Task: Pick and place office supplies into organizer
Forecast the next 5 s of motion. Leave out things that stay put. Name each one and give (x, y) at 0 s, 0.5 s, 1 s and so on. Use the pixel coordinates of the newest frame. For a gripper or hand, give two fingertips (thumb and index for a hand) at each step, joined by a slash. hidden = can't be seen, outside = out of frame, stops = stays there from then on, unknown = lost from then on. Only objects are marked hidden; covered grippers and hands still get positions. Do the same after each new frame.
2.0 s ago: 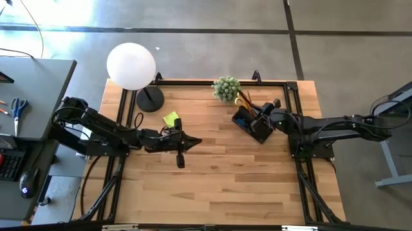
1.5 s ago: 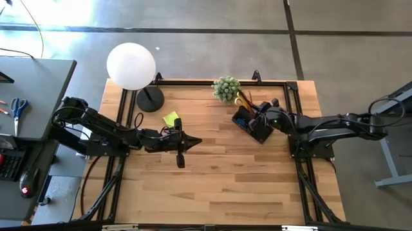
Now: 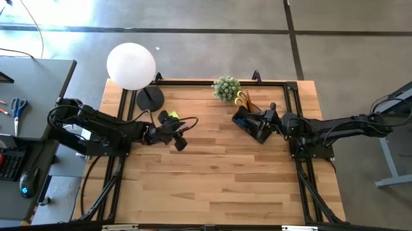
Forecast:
yellow-green sticky note pad: (172, 120) (172, 120) (172, 120) hidden hidden hidden hidden (188, 132) hidden hidden (194, 140)
robot's left gripper: (186, 123)/(188, 127) (177, 120)/(180, 124) (175, 120)/(179, 125) (176, 121)/(179, 127) (177, 120)/(181, 126) (179, 121)/(181, 125) (180, 123)/(180, 124) (198, 140)/(198, 140) (197, 137)/(197, 137) (184, 127)/(184, 127) (186, 130)/(186, 130)
robot's right gripper: (247, 118)/(249, 114) (246, 121)/(248, 117) (247, 123)/(248, 118) (247, 124)/(248, 120) (246, 128)/(247, 124) (246, 128)/(247, 123) (246, 127)/(247, 123) (246, 128)/(247, 124) (242, 141)/(242, 136) (226, 147)/(226, 142) (205, 150)/(205, 145)

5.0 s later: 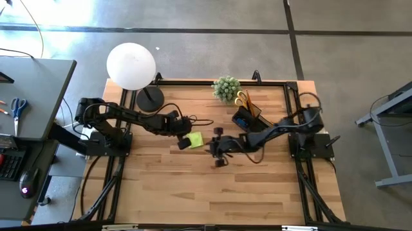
yellow-green sticky note pad: (194, 140) (194, 139) (194, 139) (197, 139) (198, 139) (199, 140) (200, 141) (216, 139) (242, 134) (262, 127) (265, 128)
robot's left gripper: (186, 130)/(186, 130) (188, 134)/(189, 134) (190, 136)/(190, 137) (191, 140)/(191, 140) (191, 140)/(191, 140) (193, 141)/(193, 141) (193, 142)/(193, 142) (194, 138)/(194, 138) (197, 136)/(197, 136) stops
robot's right gripper: (205, 150)/(205, 145) (201, 147)/(200, 142) (200, 146)/(199, 142) (203, 146)/(202, 141) (206, 146)/(205, 142) (207, 147)/(206, 143) (207, 144)/(207, 144) (218, 142)/(218, 142) (246, 139)/(246, 139) (266, 131)/(266, 131) (270, 130)/(270, 130)

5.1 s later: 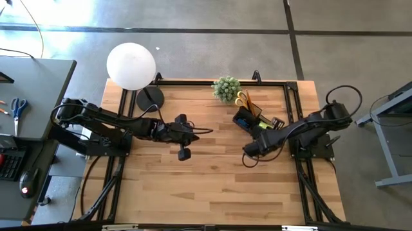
robot's left gripper: (199, 138)/(199, 138) (199, 138)/(199, 138) (199, 138)/(199, 138) (199, 138)/(199, 138) (197, 138)/(197, 139) (205, 156)/(205, 156) (205, 154)/(205, 154) (184, 134)/(184, 134) (169, 134)/(169, 134) (163, 139)/(163, 139) (162, 140)/(162, 140)
robot's right gripper: (269, 131)/(269, 131) (267, 133)/(267, 133) (265, 135)/(267, 133) (258, 136)/(261, 130) (270, 143)/(272, 138) (256, 150)/(257, 148) (251, 146)/(251, 146) (258, 133)/(258, 133) (260, 132)/(260, 131) (261, 132)/(261, 132) (259, 128)/(259, 128)

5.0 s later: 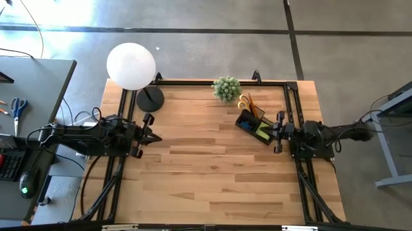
human hand: outside outside outside outside outside outside outside outside outside (0, 203)/(8, 185) (2, 190)/(14, 171)
robot's left gripper: (162, 140)/(162, 140) (163, 140)/(163, 140) (162, 138)/(162, 138) (161, 138)/(161, 138) (163, 128)/(163, 128) stops

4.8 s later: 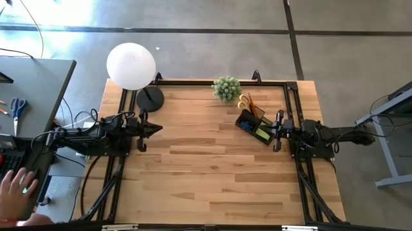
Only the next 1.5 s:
human hand: (0, 191)/(11, 171) (5, 190)/(19, 171) (7, 190)/(22, 172) (7, 191)/(22, 173)

